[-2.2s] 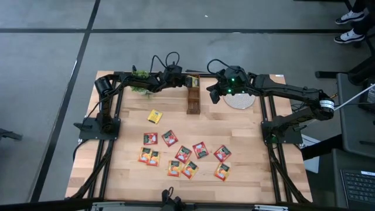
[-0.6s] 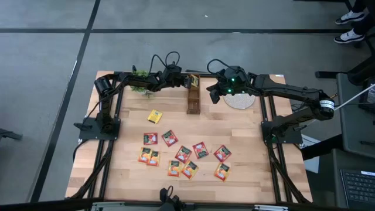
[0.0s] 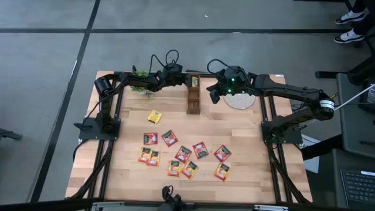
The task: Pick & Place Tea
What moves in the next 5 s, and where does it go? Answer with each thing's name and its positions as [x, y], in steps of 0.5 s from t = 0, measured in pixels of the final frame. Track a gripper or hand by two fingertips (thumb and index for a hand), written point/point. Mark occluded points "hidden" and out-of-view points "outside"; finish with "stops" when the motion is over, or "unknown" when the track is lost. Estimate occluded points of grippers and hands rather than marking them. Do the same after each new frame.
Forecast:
robot's left gripper: [192, 77]/[192, 77] [189, 72]/[189, 72] [184, 79]/[184, 79] [189, 81]/[189, 81] [193, 79]/[193, 79] [194, 83]/[194, 83] [195, 79]/[195, 79] [188, 80]/[188, 80] [177, 97]/[177, 97] [168, 107]/[170, 108] [164, 111]/[167, 115]
robot's right gripper: [207, 89]/[207, 89] [207, 89]/[207, 89] [207, 88]/[207, 88] [207, 88]/[207, 88] [207, 88]/[207, 88] [208, 88]/[208, 88] [208, 89]/[208, 89] [208, 89]/[208, 89] [208, 90]/[208, 90] [207, 91]/[207, 91] [203, 98]/[203, 98]

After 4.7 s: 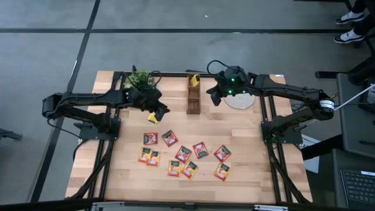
robot's left gripper: [167, 108]/[170, 111] [164, 112]/[167, 116] [156, 108]/[159, 112] [149, 104]/[152, 108] [143, 107]/[146, 111] [145, 109]/[148, 113] [145, 109]/[148, 113] [144, 109]/[147, 112] [144, 109]/[147, 112] [144, 107]/[147, 111] [149, 115]/[149, 115]
robot's right gripper: [207, 92]/[207, 92] [197, 101]/[197, 101] [191, 104]/[191, 104] [179, 101]/[179, 101] [175, 103]/[175, 103] [169, 105]/[169, 105] [164, 99]/[164, 99] [164, 104]/[164, 104] [165, 112]/[165, 112] stops

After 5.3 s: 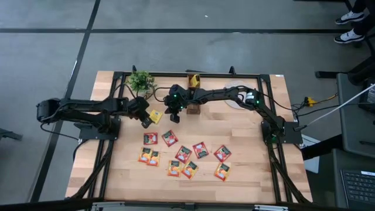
yellow tea bag: [155, 117] [155, 117] [157, 117] [157, 116] [156, 116] [158, 115] [159, 114] [159, 114] [160, 113] [162, 113] [165, 112]
robot's left gripper: [150, 116]/[150, 116] [149, 120]/[149, 120] [152, 123]/[152, 123] [151, 118]/[151, 118] [149, 118]/[149, 118] [152, 119]/[152, 119] [152, 118]/[152, 118] [153, 117]/[153, 117] [154, 118]/[154, 118] [157, 116]/[157, 116] [159, 116]/[159, 116]

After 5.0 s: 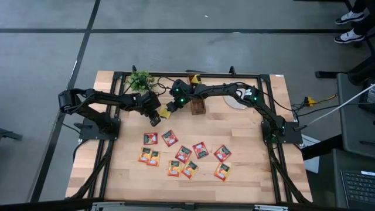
yellow tea bag: [165, 112] [164, 114] [166, 102] [167, 90] [163, 74] [158, 62] [158, 60] [158, 62] [159, 63] [168, 64] [183, 64]
robot's left gripper: [159, 116]/[159, 116] [159, 116]/[159, 116] [157, 102]/[157, 102] [157, 91]/[157, 91] [154, 78]/[156, 81] [146, 66]/[146, 71] [147, 62]/[146, 69] [155, 61]/[155, 68] [155, 64]/[155, 64] [164, 67]/[164, 68] [180, 62]/[180, 62]
robot's right gripper: [168, 111]/[170, 109] [168, 111]/[168, 111] [168, 102]/[168, 102] [171, 89]/[171, 89] [169, 73]/[169, 73] [165, 60]/[165, 60] [165, 61]/[165, 61] [165, 61]/[165, 61] [166, 69]/[166, 66] [192, 62]/[191, 56] [199, 63]/[199, 57]

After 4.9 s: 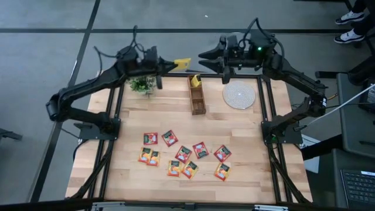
yellow tea bag: [182, 64] [188, 65] [195, 66] [193, 66] [189, 69] [190, 77] [192, 82] stops
hand on the left: outside outside [154, 209]/[158, 203] [154, 195]/[162, 189] [156, 194]/[166, 188] [163, 192]/[173, 186] [168, 194]/[176, 188] [169, 194]/[178, 187] [169, 194]/[179, 186] [167, 195]/[177, 187] [163, 199]/[172, 189]
robot's left gripper: [178, 64]/[178, 65] [189, 60]/[189, 60] [190, 66]/[190, 66] [188, 65]/[188, 65] [186, 69]/[186, 69] [187, 76]/[187, 77] [188, 82]/[188, 82] [189, 81]/[188, 81] [189, 80]/[188, 81] [191, 78]/[188, 80] [187, 79]/[185, 82]
robot's right gripper: [199, 61]/[199, 55] [199, 65]/[199, 59] [199, 67]/[200, 61] [199, 67]/[200, 62] [200, 66]/[200, 60] [200, 64]/[202, 59] [200, 64]/[202, 59] [201, 67]/[203, 62] stops

